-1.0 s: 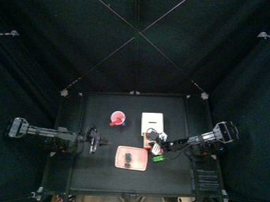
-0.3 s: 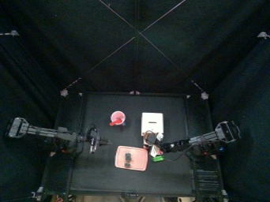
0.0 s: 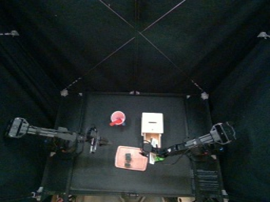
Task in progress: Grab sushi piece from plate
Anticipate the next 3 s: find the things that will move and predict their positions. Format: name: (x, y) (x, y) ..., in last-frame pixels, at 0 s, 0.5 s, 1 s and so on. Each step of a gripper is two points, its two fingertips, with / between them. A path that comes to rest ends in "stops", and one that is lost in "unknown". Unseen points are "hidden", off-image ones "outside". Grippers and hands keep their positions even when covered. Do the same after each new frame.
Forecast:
right gripper: (140, 153)/(142, 146) (134, 158)/(135, 150) (130, 160)/(131, 152) (129, 159)/(130, 151) (129, 159)/(130, 152) (129, 159)/(130, 153) (128, 158)/(129, 154)

